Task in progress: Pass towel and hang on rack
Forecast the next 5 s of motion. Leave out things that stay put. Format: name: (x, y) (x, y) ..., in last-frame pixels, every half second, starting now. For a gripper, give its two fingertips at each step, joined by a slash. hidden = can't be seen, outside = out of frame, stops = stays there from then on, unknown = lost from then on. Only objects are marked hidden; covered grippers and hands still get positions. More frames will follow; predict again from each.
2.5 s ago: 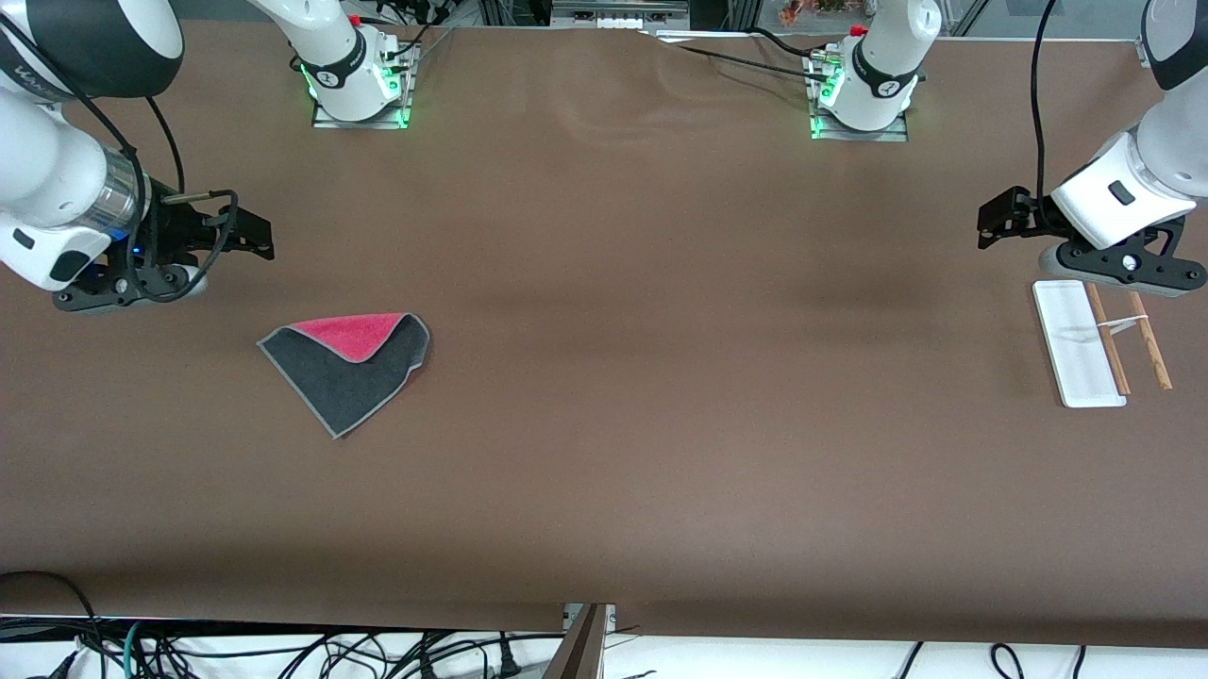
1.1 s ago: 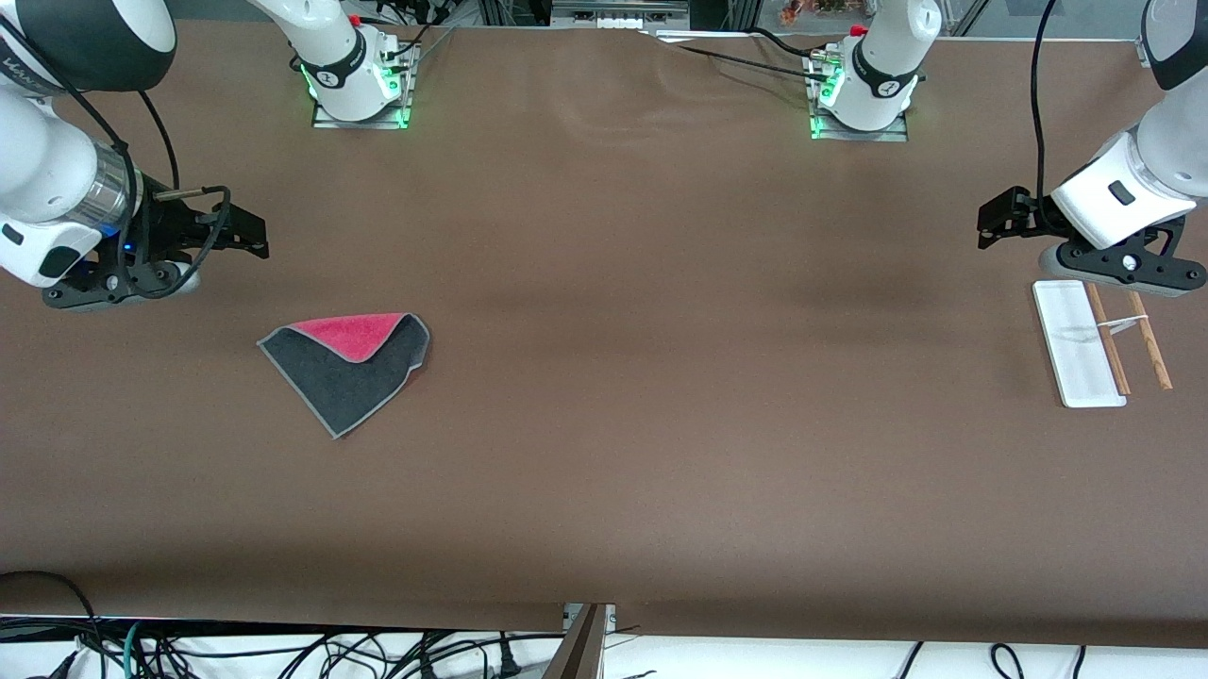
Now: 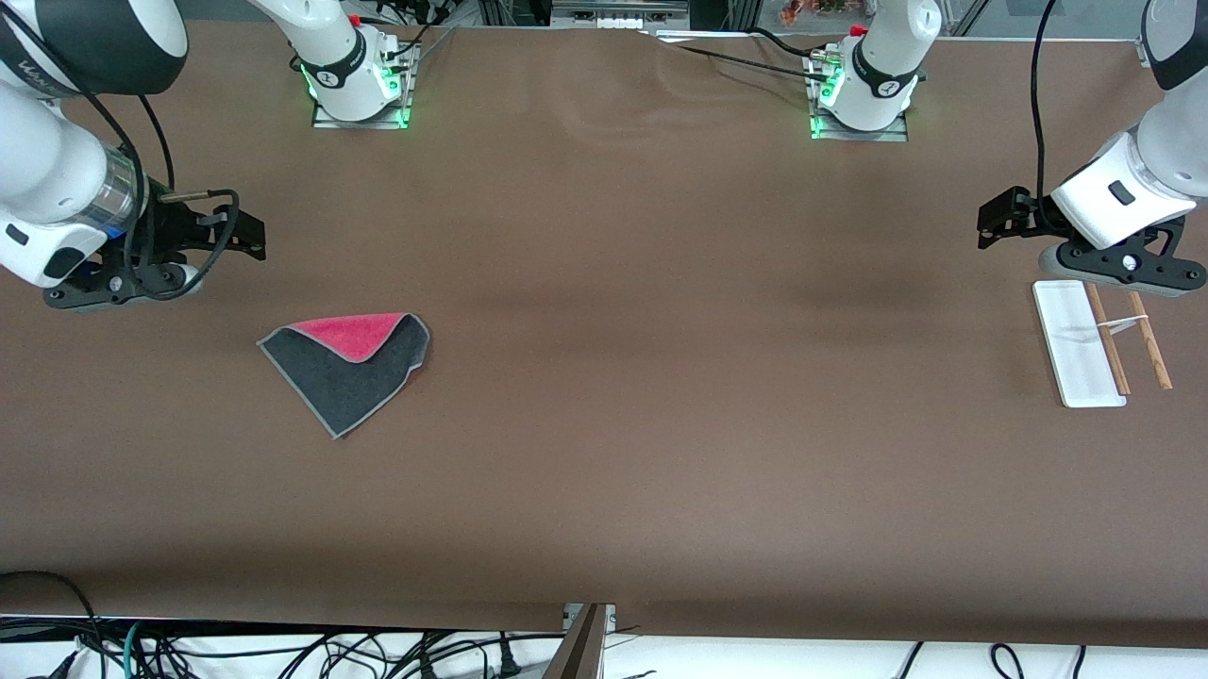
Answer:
robot's right gripper: (188, 265)/(260, 254) (229, 286)/(296, 293) (283, 331)/(337, 351) (322, 350)/(367, 374) (331, 349)/(373, 372) (324, 357)/(365, 380) (330, 359)/(365, 379) (334, 360)/(366, 378) (341, 359)/(364, 372) (345, 361)/(361, 369) (351, 360)/(356, 363)

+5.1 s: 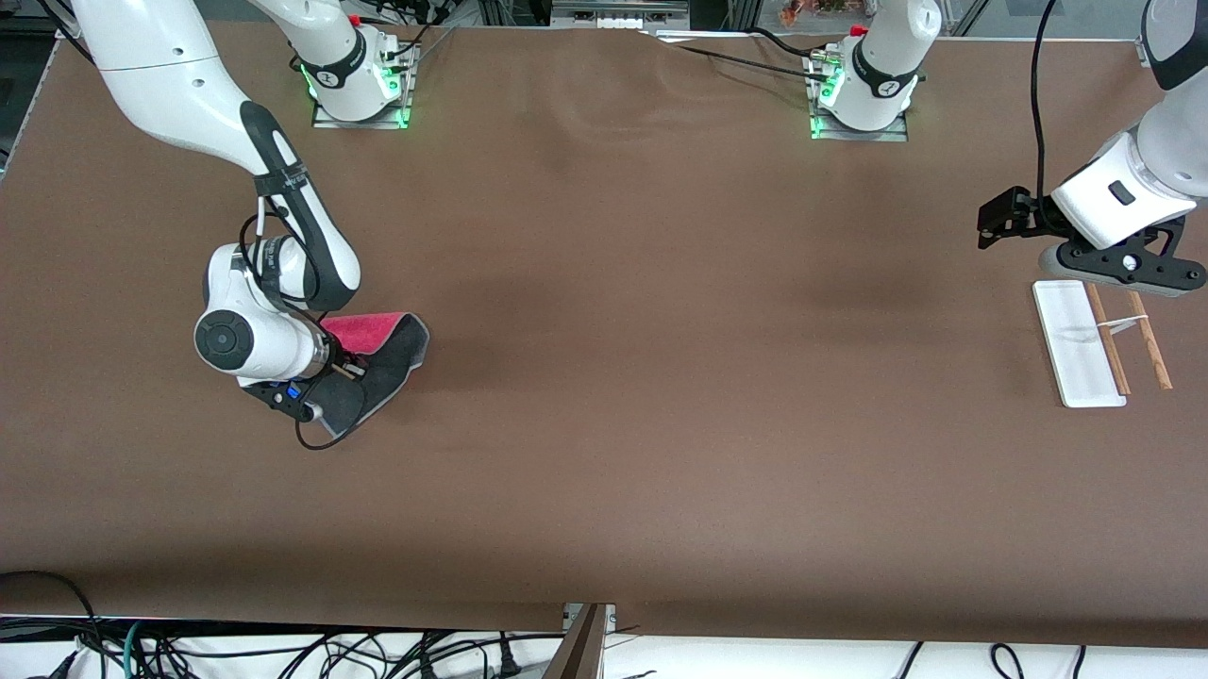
pink and grey towel: (351, 366) (358, 366) (376, 362) (446, 327) (547, 268) (624, 226) (663, 216) (687, 217) (689, 218) (672, 217) (667, 223)
robot's left gripper: (984, 241)/(1059, 256) (984, 241)/(1059, 256) (980, 241)/(1055, 256) (970, 243)/(1039, 258) (901, 259)/(953, 283) (847, 261)/(872, 307) (783, 262)/(788, 320) (755, 222)/(749, 282) (706, 221)/(704, 278) (669, 238)/(667, 275) (665, 257)/(665, 258)
robot's right gripper: (353, 358)/(354, 359) (357, 347)/(357, 348) (356, 322)/(357, 322) (392, 269)/(393, 269) (517, 197)/(518, 198) (609, 161)/(610, 161) (675, 146)/(675, 146) stops

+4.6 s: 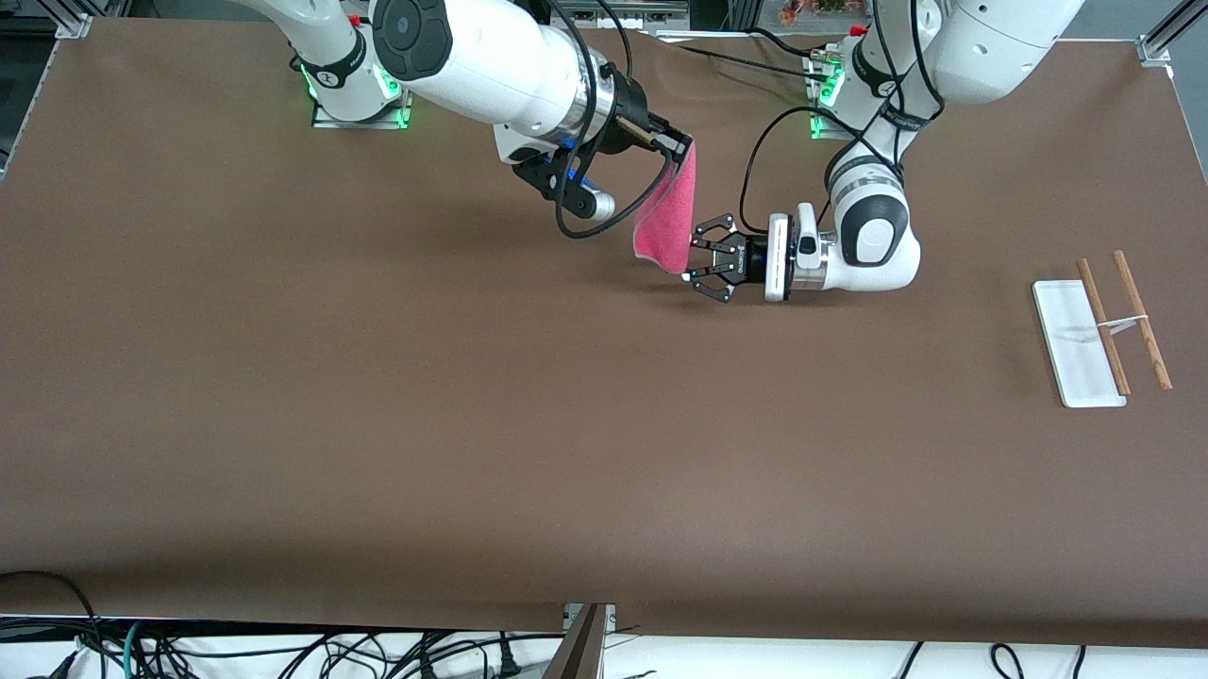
pink and grey towel: (666, 217) (667, 225) (668, 233) (677, 253) (705, 287) (772, 301) (889, 304) (990, 305) (1088, 309) (1108, 327) (1110, 323)
robot's left gripper: (667, 245)/(666, 271) (665, 256)/(665, 258) (665, 256)/(665, 258) (670, 259)/(670, 260) (693, 261)/(693, 262) (790, 282)/(790, 283) (923, 287)/(924, 288) (1090, 276)/(1090, 277) (1175, 275)/(1176, 276) outside outside
robot's right gripper: (683, 144)/(683, 144) (683, 144)/(683, 144) (683, 145)/(684, 145) (660, 141)/(696, 162) (569, 174)/(623, 204) (402, 200)/(469, 206) (297, 224)/(371, 222) (225, 247)/(297, 240) (194, 242)/(269, 233) (184, 247)/(261, 240) (181, 252)/(256, 245)

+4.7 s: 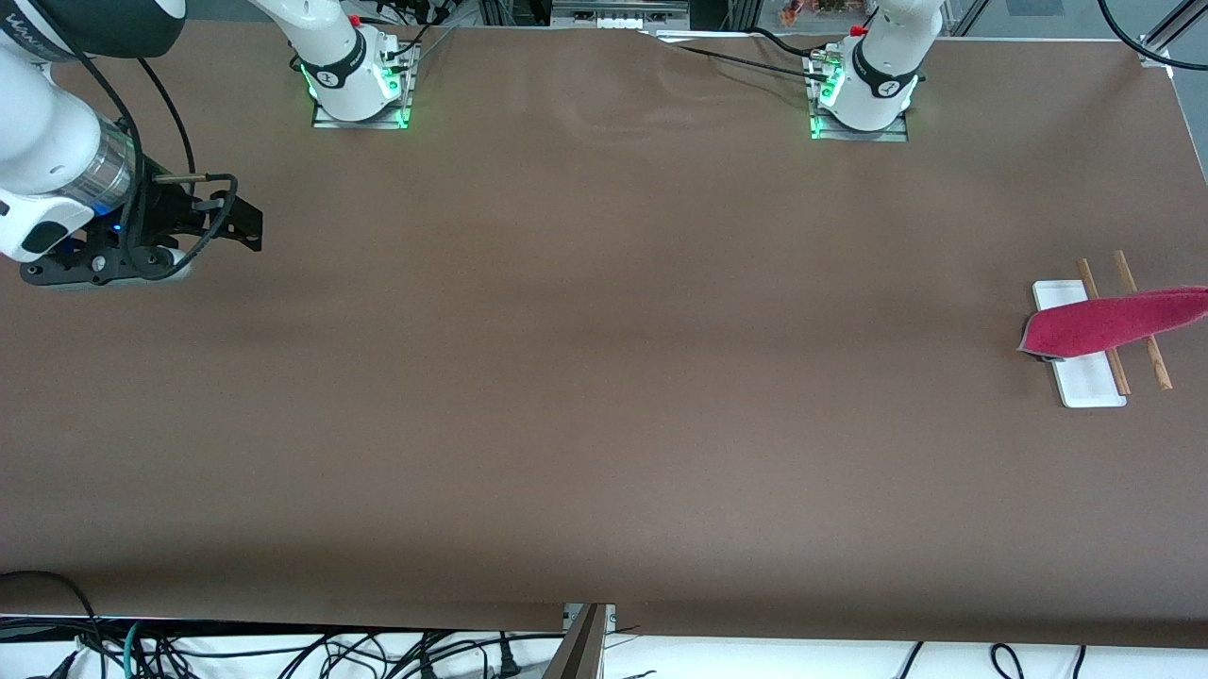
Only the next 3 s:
robot's left gripper: outside outside (1195, 309)/(1204, 322) outside outside (1138, 274)/(1204, 315) (1035, 277)/(1113, 298)

